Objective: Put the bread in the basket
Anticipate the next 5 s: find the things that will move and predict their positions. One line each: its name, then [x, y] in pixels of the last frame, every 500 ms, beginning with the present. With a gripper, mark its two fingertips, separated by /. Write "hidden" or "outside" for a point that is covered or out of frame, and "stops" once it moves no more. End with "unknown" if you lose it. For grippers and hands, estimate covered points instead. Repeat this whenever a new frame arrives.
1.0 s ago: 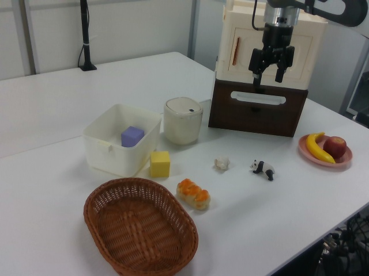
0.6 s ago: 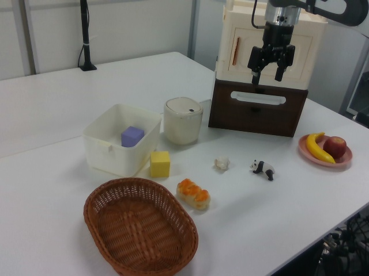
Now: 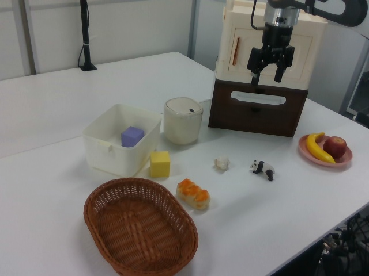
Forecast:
bread with orange topping: [193, 194] [193, 194] [193, 194] [193, 194] [193, 194] [193, 194] [193, 194] [188, 185] [178, 163] [156, 179] [137, 211]
robot gripper: [254, 87]/[277, 82] [254, 89]/[276, 83] [254, 89]/[276, 84] [252, 91]/[274, 87] [238, 105]/[260, 100] [204, 150]/[227, 141] [180, 192]/[203, 180] [176, 191]/[195, 180] [169, 166]/[184, 158] [149, 169]/[167, 162] [136, 176]/[164, 168]

